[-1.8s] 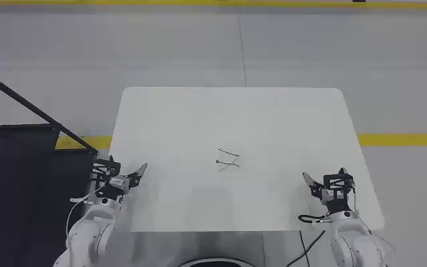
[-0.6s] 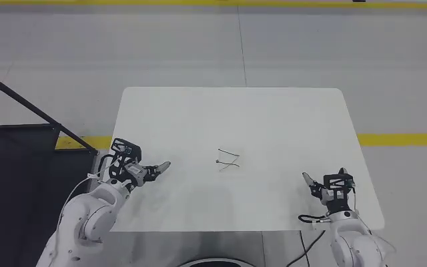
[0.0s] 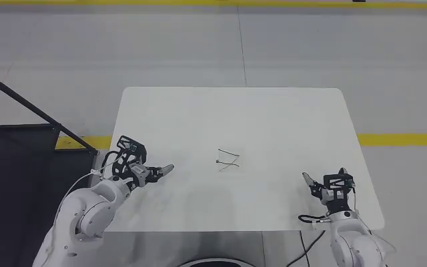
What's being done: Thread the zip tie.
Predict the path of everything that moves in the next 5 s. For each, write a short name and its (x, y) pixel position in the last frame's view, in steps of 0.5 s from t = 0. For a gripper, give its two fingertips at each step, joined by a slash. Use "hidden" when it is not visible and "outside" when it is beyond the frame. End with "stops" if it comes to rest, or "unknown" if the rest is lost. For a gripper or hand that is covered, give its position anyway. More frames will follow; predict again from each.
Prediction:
robot's left gripper: (143, 151)/(175, 168) (168, 150)/(191, 157) (184, 152)/(207, 153) (190, 152)/(214, 152) (204, 148)/(222, 148) (213, 147)/(225, 148) (215, 147)/(224, 147) (221, 147)/(222, 147) (220, 146)/(221, 146) (216, 144)/(216, 144) (212, 150)/(212, 150)
robot's right gripper: (301, 173)/(343, 169) (301, 173)/(344, 169) (301, 173)/(343, 169) (301, 173)/(344, 169) (301, 173)/(343, 169) (301, 173)/(343, 169) (301, 173)/(343, 169) (301, 173)/(343, 169) (301, 173)/(343, 169) (301, 173)/(343, 169) (287, 180)/(323, 167)

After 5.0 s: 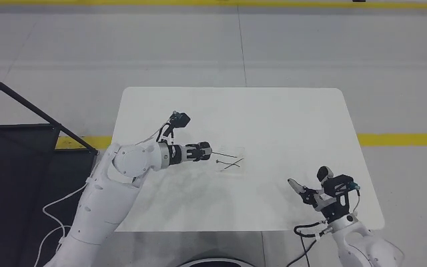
thin black zip tie: (223, 154) (224, 152) (228, 160) (233, 163) (236, 166) (237, 168) (238, 168) (242, 163) (244, 158) (246, 150) (246, 149)
robot's left gripper: (212, 150)/(212, 150) (213, 148)/(213, 148) (215, 155)/(215, 155) (219, 157)/(219, 157) (224, 161)/(224, 161) (225, 162)/(225, 162) (226, 163)/(226, 163) (222, 156)/(230, 159) (211, 147)/(222, 148) (225, 146)/(235, 147) (237, 147)/(245, 148)
robot's right gripper: (287, 180)/(323, 167) (278, 185)/(311, 168) (243, 195)/(259, 172) (240, 205)/(248, 177) (245, 191)/(246, 171) (245, 178)/(245, 168) (240, 169)/(240, 169) (244, 165)/(244, 165) (249, 161)/(249, 161) (250, 153)/(250, 153) (250, 152)/(250, 152)

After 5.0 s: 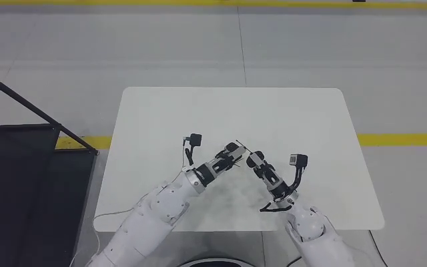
thin black zip tie: (246, 149) (247, 151) (248, 152) (249, 153) (249, 153) (249, 153) (244, 152) (228, 157) (214, 159) (204, 158) (195, 149)
robot's left gripper: (237, 147)/(245, 148) (241, 145)/(247, 146) (245, 146)/(246, 146) (245, 146)/(247, 146) (244, 146)/(247, 146) (246, 147)/(246, 147) (241, 144)/(241, 144) (223, 145)/(223, 145) (216, 149)/(216, 150) (201, 150)/(201, 150) (198, 148)/(198, 148)
robot's right gripper: (250, 152)/(250, 152) (249, 154)/(249, 154) (249, 154)/(249, 154) (250, 154)/(250, 154) (250, 153)/(250, 153) (249, 154)/(249, 154) (277, 155)/(266, 154) (274, 168)/(268, 158) (270, 169)/(268, 158) (224, 172)/(258, 153) (220, 175)/(257, 154)

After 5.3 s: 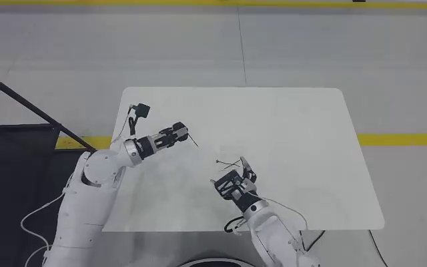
thin black zip tie: (190, 137) (188, 136) (187, 135) (186, 134) (185, 133) (183, 133) stops
clear plastic box: (232, 160) (232, 160) (232, 160) (232, 160) (232, 160) (232, 160) (232, 160) (232, 160) (232, 160) (232, 159) (226, 153)
dark grey zip tie: (233, 164) (233, 164) (233, 164) (233, 164) (233, 164) (233, 164) (233, 164) (233, 164) (233, 164) (233, 164) (226, 156)
robot's left gripper: (188, 128)/(188, 128) (185, 127)/(185, 127) (185, 127)/(185, 127) (186, 128)/(186, 128) (179, 124)/(180, 124) (180, 125)/(180, 125) (179, 124)/(179, 124) stops
robot's right gripper: (209, 181)/(245, 156) (201, 185)/(233, 158) (199, 180)/(224, 151) (200, 177)/(226, 146) (203, 173)/(221, 146) (209, 170)/(222, 149) (211, 167)/(222, 153) (211, 163)/(221, 153) (213, 163)/(220, 156) (215, 161)/(221, 155) (219, 157)/(219, 157)

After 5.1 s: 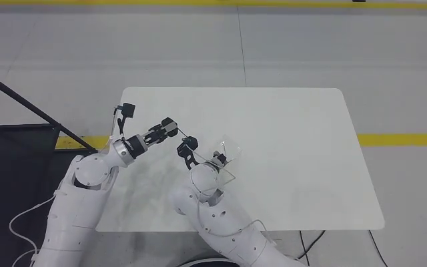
thin black zip tie: (181, 131) (189, 140) (201, 155) (202, 158) (202, 158) (203, 160) (210, 163) (215, 164) stops
black zip tie with large head: (223, 161) (223, 157) hidden (236, 151) (234, 151) (225, 159) (219, 164) (221, 159) (221, 156) (221, 153) (220, 152)
robot's left gripper: (177, 123)/(177, 123) (185, 130)/(185, 130) (204, 150)/(204, 150) (204, 150)/(204, 150) (203, 149)/(203, 149) (209, 154)/(209, 154) (214, 155)/(214, 155) (218, 155)/(218, 155) stops
robot's right gripper: (220, 156)/(220, 156) (230, 146)/(230, 145) (237, 141)/(238, 141) (236, 145)/(236, 145) (242, 143)/(242, 143) (220, 165)/(221, 165) (220, 164)/(220, 163) (222, 160)/(222, 160) (224, 157)/(224, 157) (221, 155)/(221, 154) (221, 153)/(221, 153)

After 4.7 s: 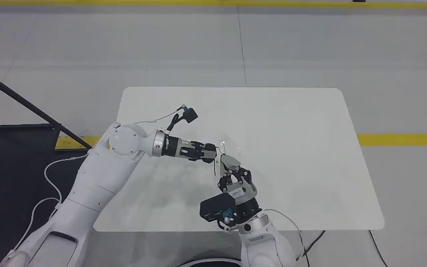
black zip tie with large head: (220, 153) (220, 152) (220, 152) (220, 152) (220, 152) (220, 152) (220, 152) (219, 152) (213, 156) (210, 161) (210, 163)
robot's right gripper: (222, 153)/(222, 153) (220, 153)/(220, 153) (221, 152)/(221, 152) (221, 152)/(222, 152) (221, 152)/(221, 152) (220, 153)/(221, 153) (220, 153)/(221, 152) (219, 153)/(219, 153) (212, 158)/(212, 157) (207, 163)/(207, 162) (209, 163)/(209, 163)

